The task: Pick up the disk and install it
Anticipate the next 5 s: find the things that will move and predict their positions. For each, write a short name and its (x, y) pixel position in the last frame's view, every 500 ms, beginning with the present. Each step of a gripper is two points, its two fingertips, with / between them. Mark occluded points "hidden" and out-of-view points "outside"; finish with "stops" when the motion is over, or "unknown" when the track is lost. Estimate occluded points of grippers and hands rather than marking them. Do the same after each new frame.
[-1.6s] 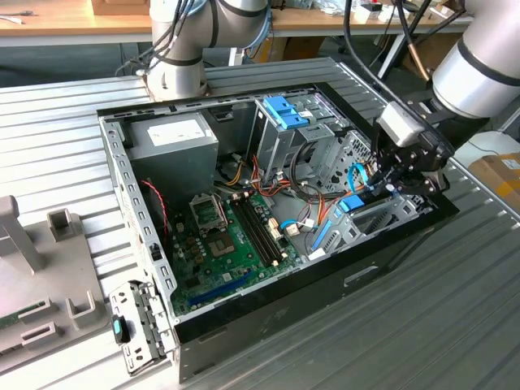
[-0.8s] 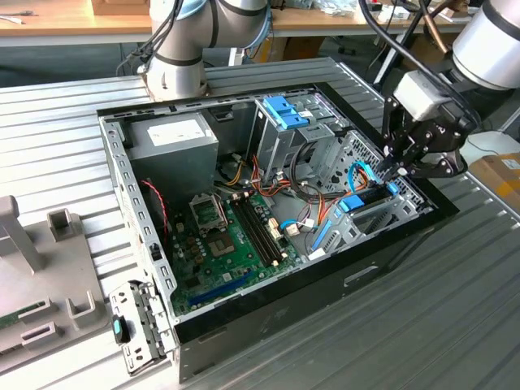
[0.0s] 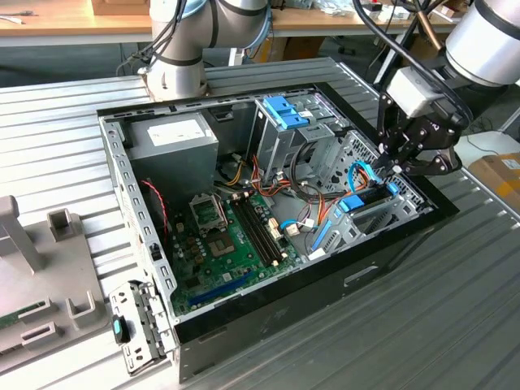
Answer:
gripper: (383, 168)/(388, 175) (381, 167)/(387, 174) (381, 167)/(387, 174) (381, 167)/(387, 174) (380, 172)/(386, 179) (377, 178)/(383, 185) (377, 179)/(382, 186) (378, 181)/(381, 184) (377, 180)/(379, 183) (375, 175)/(377, 178) (381, 182)/(383, 185)

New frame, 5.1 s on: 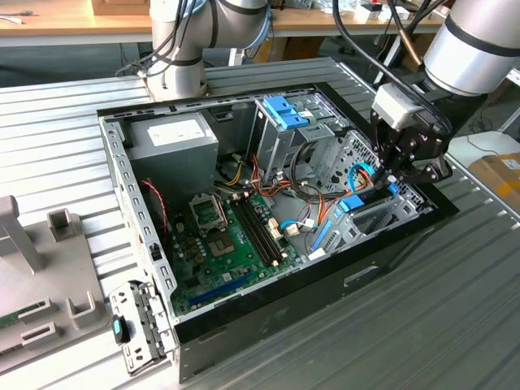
gripper: (380, 182)/(383, 185) (379, 184)/(381, 187) (377, 186)/(380, 189) (375, 186)/(377, 189) (374, 186)/(376, 189) (374, 186)/(376, 189) (375, 186)/(377, 188) (373, 187)/(376, 190) (371, 189)/(374, 192) (374, 184)/(376, 187) (375, 185)/(377, 188)

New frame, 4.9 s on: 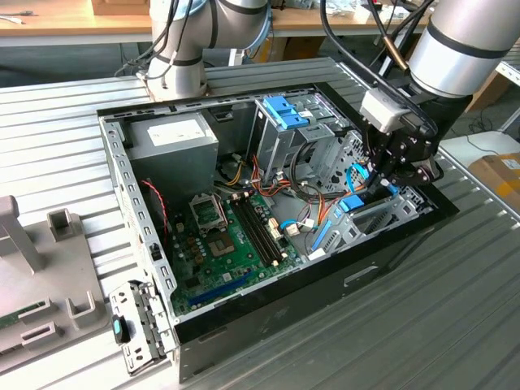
gripper: (374, 185)/(377, 188) (375, 186)/(378, 188) (375, 186)/(378, 189) (374, 187)/(377, 190) (373, 189)/(376, 191) (373, 188)/(376, 192) (372, 183)/(381, 192) (370, 177)/(379, 186) (371, 173)/(379, 182) (373, 169)/(382, 179) (373, 169)/(382, 179)

